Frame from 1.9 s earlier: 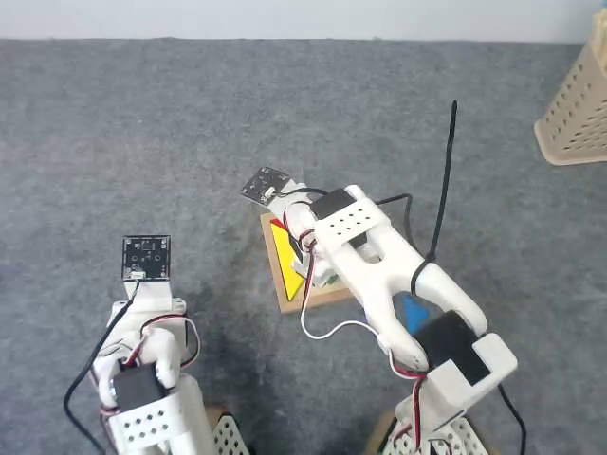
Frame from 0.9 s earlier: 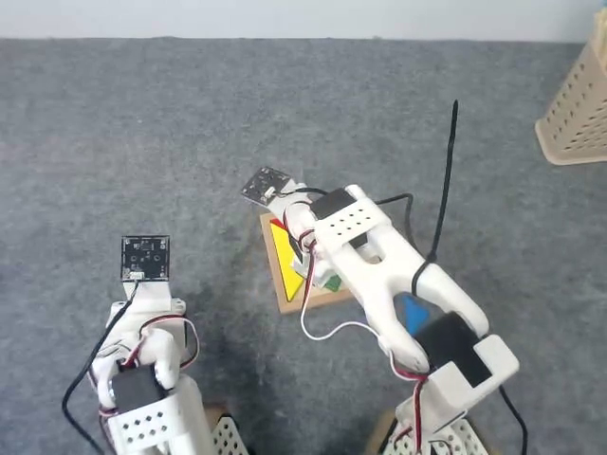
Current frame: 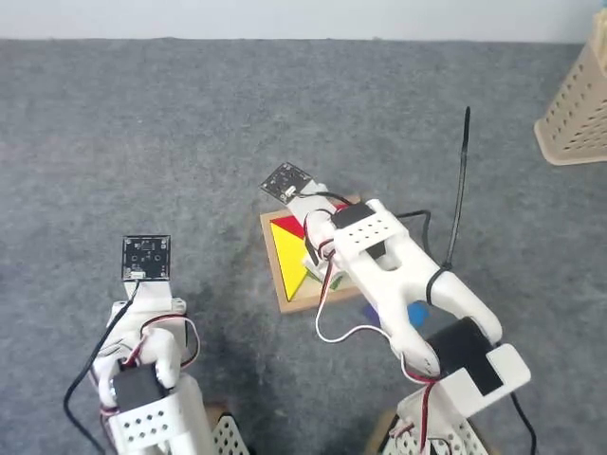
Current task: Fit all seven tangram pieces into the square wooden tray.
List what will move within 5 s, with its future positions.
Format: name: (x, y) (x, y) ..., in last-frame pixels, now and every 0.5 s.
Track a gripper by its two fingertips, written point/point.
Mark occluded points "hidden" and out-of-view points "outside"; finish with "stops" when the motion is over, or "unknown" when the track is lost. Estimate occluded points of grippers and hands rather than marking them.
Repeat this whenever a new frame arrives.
small blue triangle: (414, 315) (414, 315) (414, 315) (415, 315) (415, 316) (418, 320) (428, 332) (429, 337) (431, 342) stops
right gripper: (333, 271)/(344, 262) (391, 256)/(404, 248) (397, 272)/(411, 265) (403, 289)/(417, 282) (410, 305)/(424, 299) (414, 303)/(429, 298) (423, 317)/(437, 312) (424, 318)/(439, 313) (426, 319)/(440, 314) (428, 335)/(442, 328) (431, 350)/(444, 342)

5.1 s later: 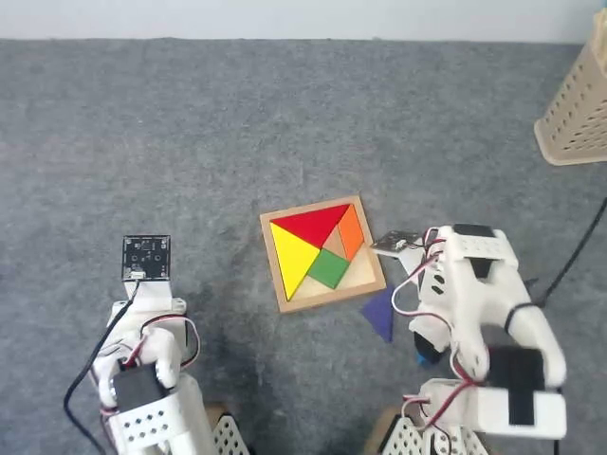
small blue triangle: (429, 345) (429, 329) (429, 313) (429, 309) (429, 312) (430, 314) (427, 312) hidden hidden hidden hidden
right gripper: (432, 354)/(445, 345) (427, 332)/(442, 325) (422, 311)/(438, 306) (420, 304)/(438, 300) (421, 308)/(442, 304) (421, 311)/(442, 307) (420, 308)/(440, 304) (397, 267)/(415, 261) (334, 281)/(346, 267) (319, 287)/(327, 270) (318, 287)/(325, 270)

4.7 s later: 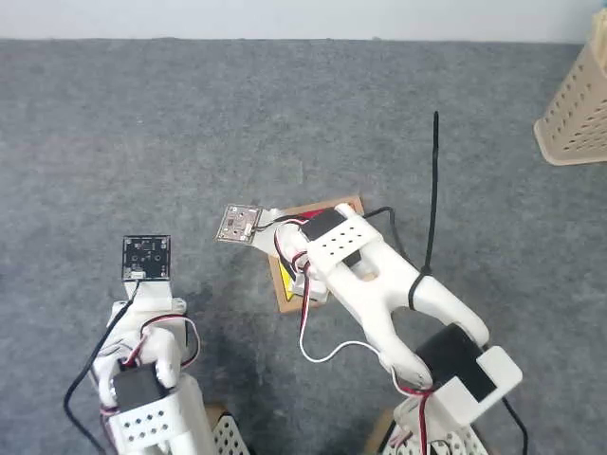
small blue triangle: hidden hidden hidden hidden hidden (376, 201) (376, 202) (376, 205) (378, 210) (381, 214) (381, 218)
right gripper: (319, 287)/(325, 270) (318, 287)/(325, 270) (319, 282)/(328, 266) (325, 272)/(337, 258) (346, 245)/(361, 235) (371, 196)/(390, 193) (369, 198)/(388, 195) (369, 201)/(388, 198) (371, 206)/(389, 201) (372, 211)/(391, 204) (371, 212)/(390, 206)

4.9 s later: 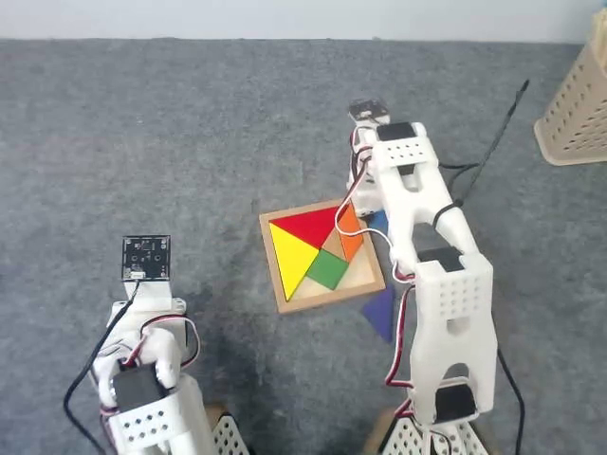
small blue triangle: (381, 218) (382, 219) (382, 219) hidden hidden hidden hidden hidden (309, 288) stops
right gripper: (371, 212)/(390, 207) (371, 211)/(390, 205) (351, 236)/(367, 227) (319, 282)/(328, 266) (316, 293)/(320, 275) (315, 295)/(318, 277) (321, 289)/(326, 272) (340, 271)/(349, 256) (359, 253)/(372, 241) (371, 258)/(386, 248) (378, 278)/(393, 268)

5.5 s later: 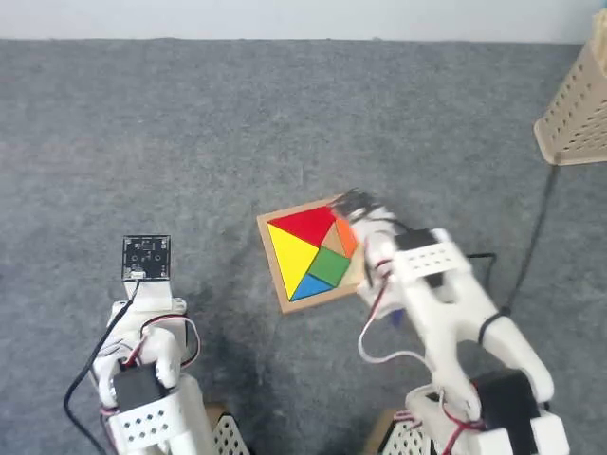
purple triangle: (392, 300) (402, 295) (406, 291) (407, 288) (408, 285) (409, 284) (411, 284) (413, 284) stops
right gripper: (386, 299)/(400, 289) (404, 282)/(419, 274) (413, 275)/(428, 268) (416, 273)/(431, 267) (419, 271)/(434, 266) (414, 272)/(429, 268) (407, 275)/(423, 272) (401, 277)/(417, 276) stops

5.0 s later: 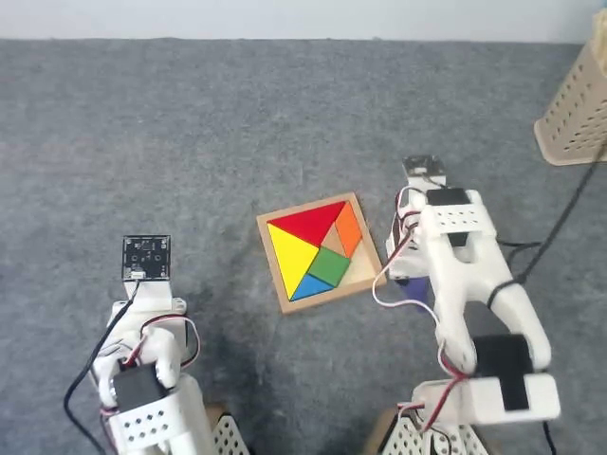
purple triangle: (417, 283) (419, 283) (420, 283) (426, 282) (429, 280) (426, 275) (424, 271) stops
right gripper: (402, 281)/(419, 279) (405, 279)/(422, 277) (407, 277)/(424, 276) (409, 276)/(427, 276) (410, 275)/(427, 275) (411, 267)/(428, 267) (413, 259)/(430, 259) (413, 261)/(430, 262) (413, 259)/(430, 261) (404, 246)/(421, 249) (409, 255)/(426, 259)

